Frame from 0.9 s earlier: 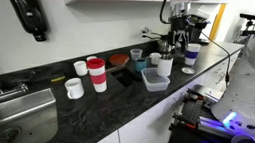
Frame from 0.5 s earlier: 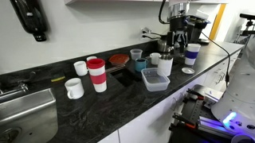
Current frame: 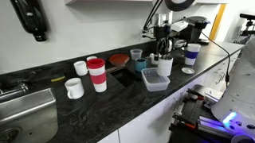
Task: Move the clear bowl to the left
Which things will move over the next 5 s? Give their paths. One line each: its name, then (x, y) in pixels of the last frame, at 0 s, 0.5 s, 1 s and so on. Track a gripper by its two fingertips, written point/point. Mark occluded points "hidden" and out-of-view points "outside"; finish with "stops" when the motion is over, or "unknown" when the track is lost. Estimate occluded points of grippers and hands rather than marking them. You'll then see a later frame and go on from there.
clear rectangular plastic bowl: (155, 80) (155, 80) (155, 80) (155, 80) (155, 80) (155, 80) (155, 80) (154, 80) (151, 82) (148, 83) (140, 89)
black robot gripper: (156, 60)/(167, 61) (154, 62)/(164, 63) (152, 65)/(160, 64) (149, 67)/(155, 64) (147, 70)/(150, 64) (147, 71)/(149, 66) (147, 76)/(147, 70) (146, 77)/(146, 72) (144, 76)/(145, 73) (143, 75)/(143, 73) (137, 79)/(137, 78)

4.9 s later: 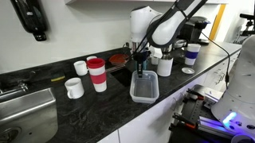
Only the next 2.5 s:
clear rectangular plastic bowl: (144, 87) (128, 93) (104, 99) (102, 101) (100, 103) (98, 104)
black robot gripper: (140, 78)/(140, 76) (128, 83)/(128, 81) (110, 88)/(110, 86) (105, 86)/(109, 83) (100, 85)/(107, 80) (97, 84)/(106, 77)

